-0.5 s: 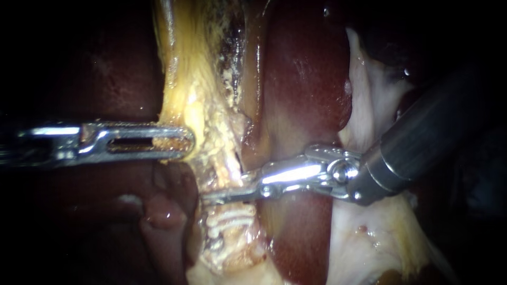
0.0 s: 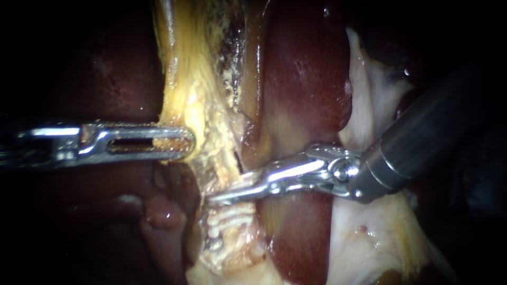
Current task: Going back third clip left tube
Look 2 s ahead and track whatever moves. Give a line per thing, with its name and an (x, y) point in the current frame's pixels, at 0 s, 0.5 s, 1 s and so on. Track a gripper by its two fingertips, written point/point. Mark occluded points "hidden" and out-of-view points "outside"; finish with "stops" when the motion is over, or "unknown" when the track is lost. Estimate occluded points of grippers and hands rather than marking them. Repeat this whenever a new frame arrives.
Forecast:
white plastic surgical clip: (228, 192) (249, 183) (234, 184) stops
right gripper: (208, 201)/(210, 196) (241, 207)/(239, 169) (259, 213)/(253, 168) (269, 209)/(261, 161) (299, 188)/(289, 134)

